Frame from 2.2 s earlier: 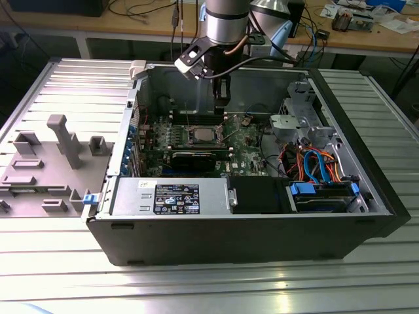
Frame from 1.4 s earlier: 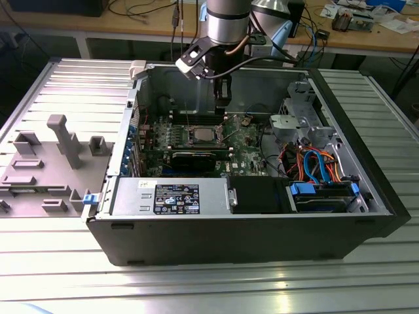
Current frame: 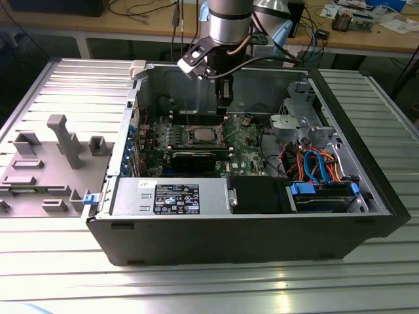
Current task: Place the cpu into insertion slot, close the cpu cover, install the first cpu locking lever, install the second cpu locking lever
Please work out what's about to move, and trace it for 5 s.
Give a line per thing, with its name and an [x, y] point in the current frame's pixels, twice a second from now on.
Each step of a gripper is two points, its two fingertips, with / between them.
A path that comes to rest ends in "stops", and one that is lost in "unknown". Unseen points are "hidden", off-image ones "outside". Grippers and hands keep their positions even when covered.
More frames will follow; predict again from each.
gripper: [221, 114]/[221, 114] [221, 114]/[221, 114] [221, 114]/[221, 114] [222, 114]/[222, 114] [222, 114]/[222, 114] [223, 114]/[223, 114] [224, 114]/[224, 114] [224, 114]/[224, 114] [225, 114]/[225, 114] [226, 114]/[226, 114] [230, 114]/[230, 114]

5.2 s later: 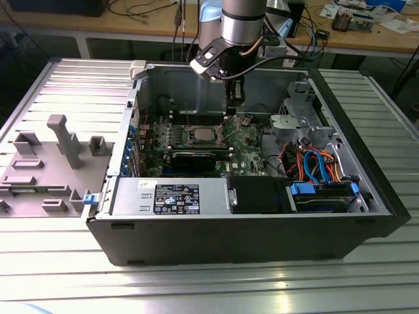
gripper: [230, 114]/[230, 114] [230, 114]/[230, 114] [230, 114]/[230, 114] [231, 114]/[231, 114] [239, 116]/[239, 116] [244, 118]/[244, 118] [247, 120]/[247, 120] [245, 123]/[245, 123] stops

